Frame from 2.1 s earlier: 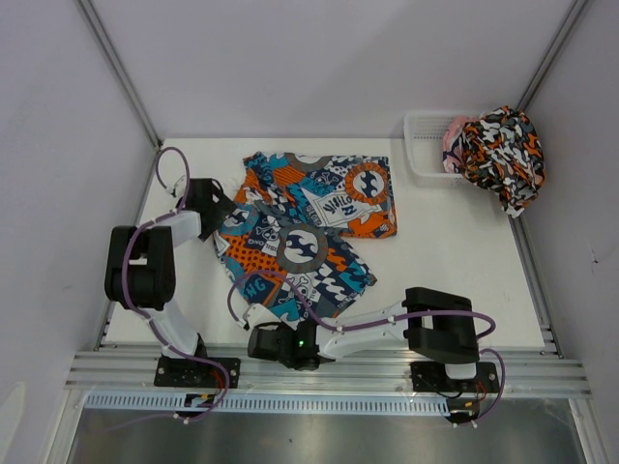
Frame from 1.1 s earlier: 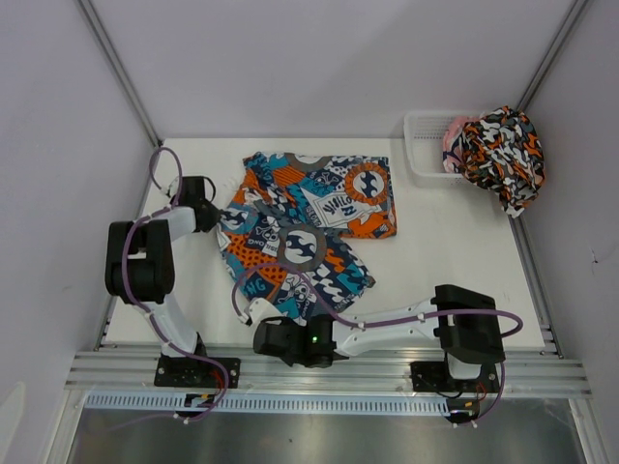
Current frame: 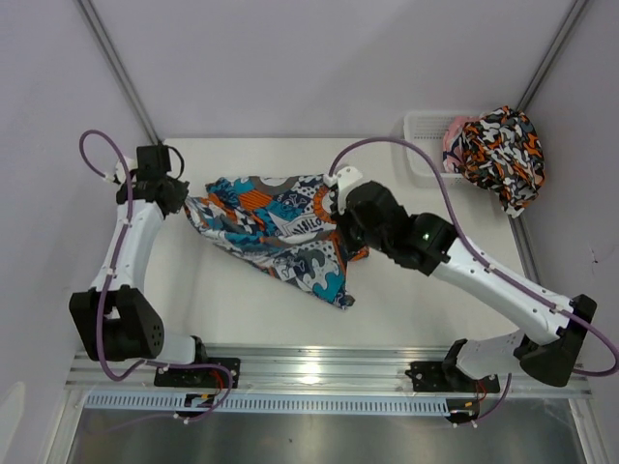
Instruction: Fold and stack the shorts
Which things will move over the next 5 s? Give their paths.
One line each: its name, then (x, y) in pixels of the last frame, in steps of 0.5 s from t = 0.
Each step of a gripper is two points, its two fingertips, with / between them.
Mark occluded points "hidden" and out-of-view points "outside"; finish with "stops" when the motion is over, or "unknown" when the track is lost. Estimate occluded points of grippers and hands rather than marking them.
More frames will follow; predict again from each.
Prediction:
blue and orange patchwork shorts: (285, 229) (288, 220) (289, 209) (289, 200) stops
robot's left gripper: (181, 197)/(181, 197) (188, 195)/(188, 195) (188, 185)/(188, 185) (190, 182)/(190, 182) (195, 185)/(195, 161) (181, 161)/(193, 134) (198, 211)/(219, 191) (204, 221)/(220, 200) (216, 217)/(227, 197) (212, 230)/(224, 209) (215, 227)/(221, 204)
robot's right gripper: (337, 231)/(337, 231) (345, 173)/(345, 173) (346, 148)/(346, 148) (342, 141)/(342, 141) (338, 146)/(355, 142) (337, 148)/(359, 144) (334, 177)/(350, 178) (279, 185)/(287, 185) (256, 211)/(256, 211) (263, 216)/(263, 216) (264, 219)/(264, 219)

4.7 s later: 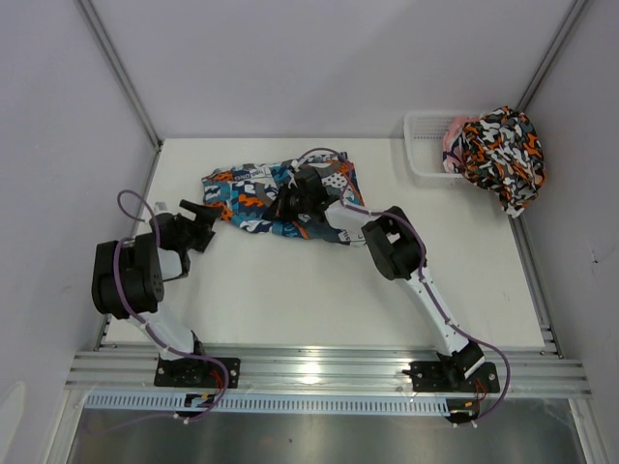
blue and orange patchwork shorts: (289, 198) (290, 198) (293, 200) (295, 203) (294, 205) (286, 209) (286, 217) (293, 225) (301, 233) (305, 234) (307, 235)
robot's left gripper: (214, 231)/(222, 209) (215, 224)/(220, 201) (215, 210)/(218, 187) (221, 198)/(224, 186) (225, 192)/(225, 192) (215, 186)/(215, 186) (226, 195)/(226, 195) (257, 209)/(257, 209) (276, 224)/(276, 224) (290, 221)/(290, 221) (290, 220)/(290, 220)
robot's right gripper: (264, 218)/(264, 218) (265, 220)/(265, 220) (265, 224)/(265, 224) (265, 225)/(265, 225) (267, 226)/(267, 226) (266, 211)/(270, 212) (284, 241)/(284, 241) (274, 254)/(274, 254) (279, 249)/(279, 249) (276, 244)/(276, 244) (329, 211)/(329, 211)

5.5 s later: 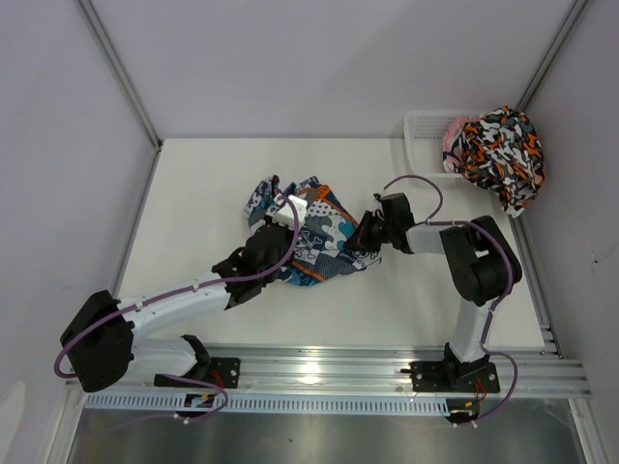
blue and orange patchwork shorts: (307, 234) (314, 230) (318, 233) (318, 234) (318, 233) (317, 233) (318, 234) (318, 235) (318, 235) (320, 236) (326, 238)
robot's left gripper: (289, 219)/(289, 219) (317, 215)/(317, 215) (336, 230)/(336, 230) (326, 226)/(354, 246) (307, 239)/(335, 253) (311, 246)/(338, 260) (319, 243)/(346, 259) (291, 227)/(320, 236) (288, 240)/(312, 238) (306, 228)/(326, 226) (336, 229)/(337, 229)
robot's right gripper: (344, 245)/(344, 245) (337, 248)/(337, 248) (336, 249)/(336, 249) (341, 245)/(341, 245) (341, 241)/(341, 241) (328, 214)/(328, 214) (336, 227)/(346, 231) (352, 222)/(367, 235) (341, 213)/(359, 225) (349, 216)/(366, 230) (362, 213)/(378, 229)

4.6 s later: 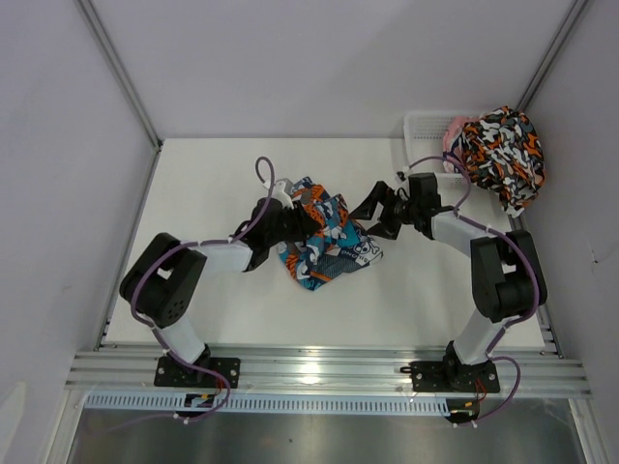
blue and orange patchwork shorts: (320, 236) (328, 239) (335, 251) (340, 257) (341, 258) (341, 258) (341, 258) (341, 256) (335, 256) (316, 269) (301, 284)
robot's left gripper: (314, 226)/(321, 225) (344, 232)/(345, 233) (349, 244)/(350, 245) (361, 255)/(372, 264) (358, 255)/(381, 281) (325, 233)/(350, 246) (312, 239)/(338, 248) (305, 241)/(331, 251) (260, 236)/(289, 235) (207, 238)/(233, 225) (211, 247)/(238, 233)
robot's right gripper: (350, 216)/(367, 230) (362, 212)/(376, 229) (355, 216)/(366, 236) (368, 221)/(382, 244) (378, 248)/(394, 270) (379, 260)/(397, 279) (373, 252)/(389, 268) (374, 251)/(375, 252) (346, 231)/(346, 231) (279, 270)/(279, 270) (293, 270)/(293, 270)

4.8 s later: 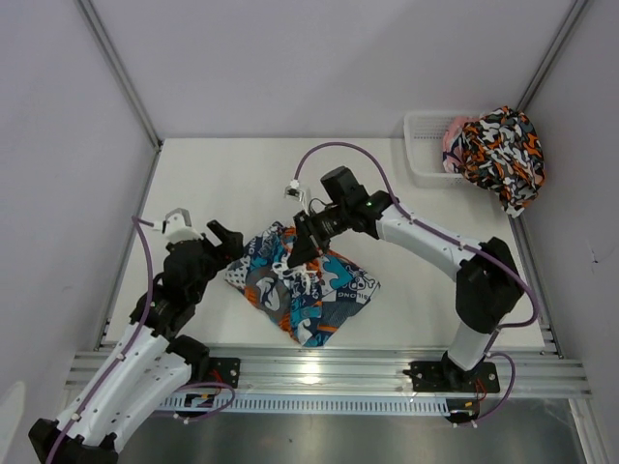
blue and orange patchwork shorts: (302, 282) (299, 286) (300, 287) (301, 281) (306, 274) (312, 269) (315, 267) (315, 266) (316, 265) (298, 248) (271, 224)
robot's left gripper: (212, 247)/(239, 234) (210, 247)/(238, 233) (212, 246)/(239, 233) (217, 247)/(244, 235) (221, 250)/(248, 239) (230, 265)/(256, 256) (246, 265)/(274, 260) (284, 251)/(316, 262) (301, 268)/(328, 285) (295, 254)/(324, 263) (265, 227)/(294, 229)
robot's right gripper: (289, 265)/(289, 265) (297, 275)/(297, 275) (310, 266)/(310, 266) (317, 261)/(317, 261) (325, 261)/(326, 260) (321, 251)/(341, 243) (332, 221)/(357, 216) (365, 227)/(392, 232) (380, 220)/(406, 228) (386, 217)/(412, 226) (380, 223)/(404, 230)

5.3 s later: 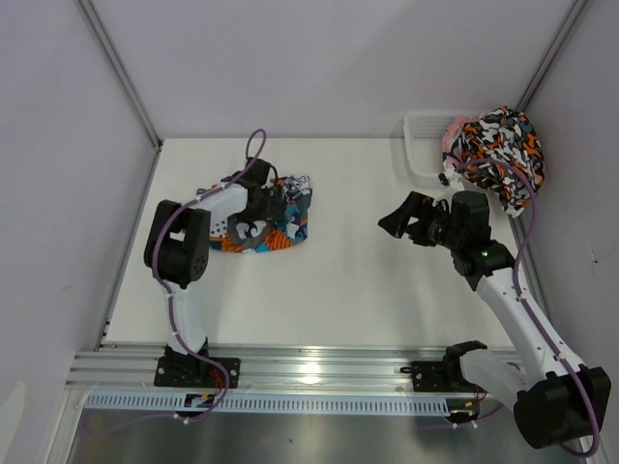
blue and orange patchwork shorts: (256, 215) (232, 191) (209, 176) (195, 172) stops
orange and black camouflage shorts: (503, 157) (503, 157) (503, 157) (503, 157) (503, 157) (503, 157) (502, 156) (496, 151) (466, 119) (352, 161) (309, 261)
robot's left gripper: (250, 222)/(278, 221) (227, 199)/(254, 194) (203, 183)/(231, 182) (177, 170)/(205, 170) (169, 124)/(200, 121) (219, 164)/(255, 159) (217, 201)/(253, 205) (221, 215)/(256, 221) (221, 215)/(255, 222) (196, 213)/(234, 216) (172, 215)/(212, 213)
robot's right gripper: (381, 221)/(404, 227) (378, 223)/(401, 229) (375, 222)/(396, 227) (373, 226)/(394, 230) (379, 218)/(401, 224) (456, 155)/(484, 176) (478, 150)/(504, 171) (489, 156)/(489, 156) (485, 80)/(485, 80) (373, 118)/(373, 118) (340, 226)/(365, 235)

